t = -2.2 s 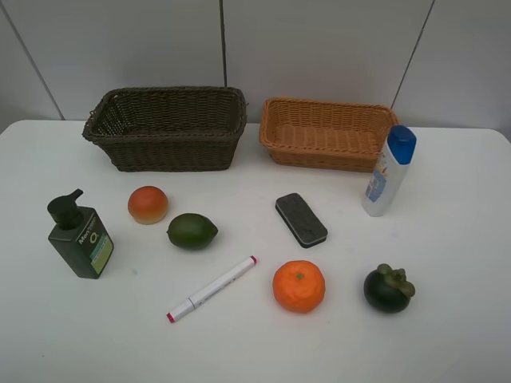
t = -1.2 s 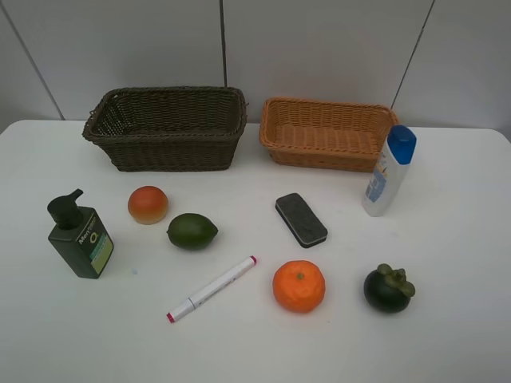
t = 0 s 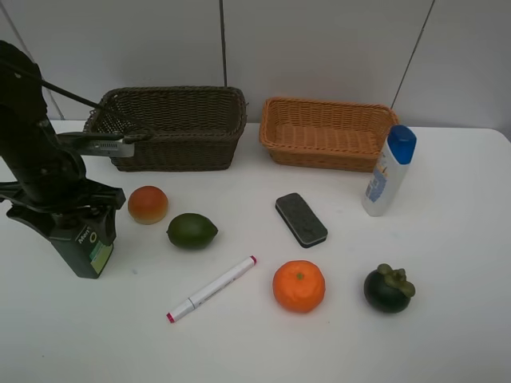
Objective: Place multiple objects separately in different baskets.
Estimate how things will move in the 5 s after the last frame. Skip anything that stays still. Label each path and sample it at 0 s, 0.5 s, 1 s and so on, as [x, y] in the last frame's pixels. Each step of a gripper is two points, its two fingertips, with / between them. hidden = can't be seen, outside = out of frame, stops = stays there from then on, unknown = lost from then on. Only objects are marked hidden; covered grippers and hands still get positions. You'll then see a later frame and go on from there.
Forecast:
dark green pump bottle: [81, 237] [82, 222] [86, 143] [116, 84] [122, 99] [129, 113] [132, 118] [132, 118] hidden hidden [132, 118]
left gripper: [53, 240]/[108, 244] [65, 223]/[95, 225] [70, 144]/[100, 145] [100, 83]/[126, 83] [106, 69]/[142, 70] [111, 56]/[158, 58] [142, 125]/[186, 142] [186, 238]/[221, 276] [205, 270]/[238, 307] [207, 274]/[240, 310] [213, 266]/[244, 299]

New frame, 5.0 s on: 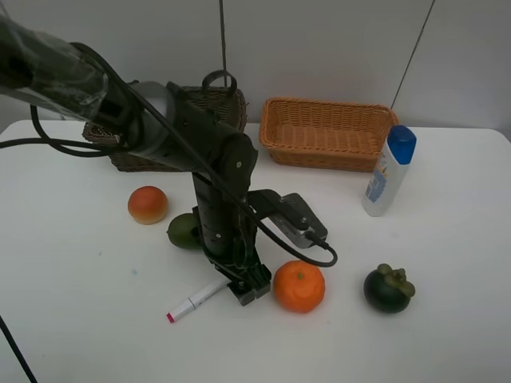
white marker with pink ends: [212, 289] [223, 246] [235, 203] [219, 138] [181, 72] [206, 126] stops
green lime: [192, 231] [192, 231] [192, 231] [192, 231] [192, 231] [192, 231] [192, 231] [192, 231] [192, 231] [191, 231] [194, 219]
left gripper: [212, 269]/[244, 303] [226, 230]/[249, 254] [240, 191]/[254, 205] [222, 132]/[231, 138] [171, 63]/[184, 67] [155, 88]/[183, 100] [112, 144]/[142, 163] [137, 171]/[163, 197] [163, 199]/[184, 232] [183, 221]/[200, 259] [189, 211]/[208, 242]

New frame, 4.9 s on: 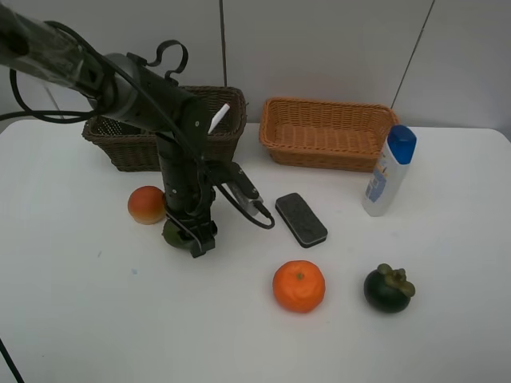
green lime: [187, 231] [218, 178] [290, 97] [308, 111] [327, 124] stops
left gripper: [183, 222]/[197, 256] [208, 175]/[240, 198] [275, 95]/[310, 105] [261, 99]/[304, 107] [247, 103]/[298, 110] [190, 119]/[246, 126] [134, 180]/[191, 198] [110, 203]/[165, 219] [121, 201]/[169, 214] [129, 202]/[175, 216] [131, 203]/[177, 217]

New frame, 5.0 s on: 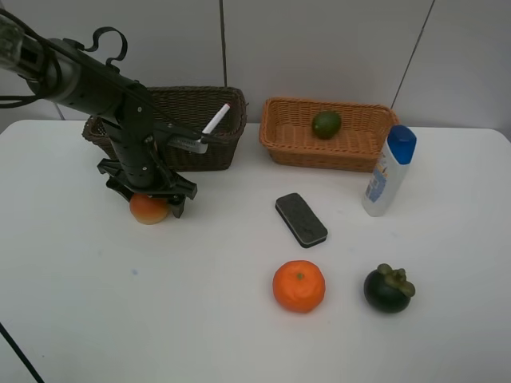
red-orange peach: [149, 205] [145, 213] [192, 131] [262, 108] [294, 112] [297, 126] stops
left gripper: [132, 203]/[178, 217] [129, 208]/[166, 222] [174, 126]/[213, 133] [247, 104]/[282, 114] [272, 98]/[308, 110] [236, 94]/[281, 105] [134, 85]/[184, 89] [14, 130]/[60, 132] outside outside outside

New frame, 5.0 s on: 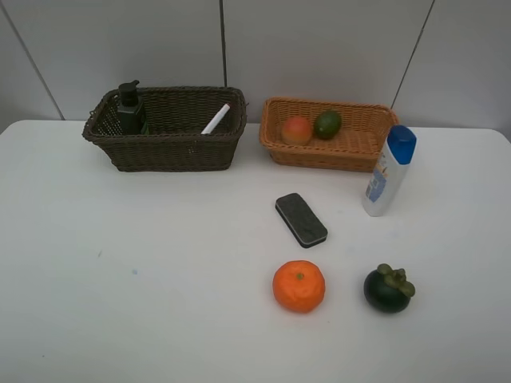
white bottle with blue cap: [388, 172] [388, 172] [388, 172] [388, 172] [388, 172] [388, 171] [387, 171] [391, 171] [384, 154] [322, 96] [227, 73]
right gripper: outside outside outside outside outside [381, 146]/[436, 147] [374, 167]/[426, 168] [382, 168]/[413, 164] [374, 151]/[404, 145] [311, 91]/[339, 85] [218, 64]/[244, 60]

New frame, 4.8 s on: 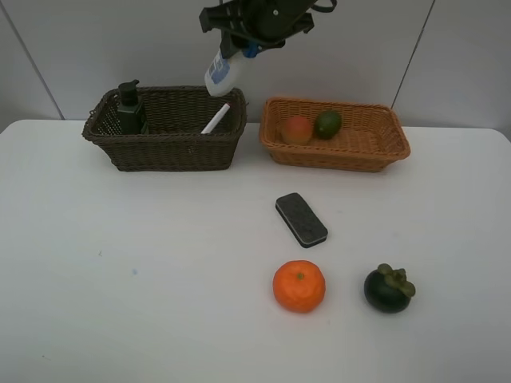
white bottle with blue cap: [232, 62] [215, 96] [194, 124] [175, 135] stops
right gripper: [224, 57]/[248, 53] [204, 77]/[236, 73] [192, 92]/[233, 87] [208, 111]/[258, 101] [254, 172]/[305, 152] [275, 232]/[321, 205] [276, 241]/[320, 213] [284, 230]/[326, 205] [285, 234]/[328, 212] [286, 234]/[325, 213] [292, 231]/[321, 213]

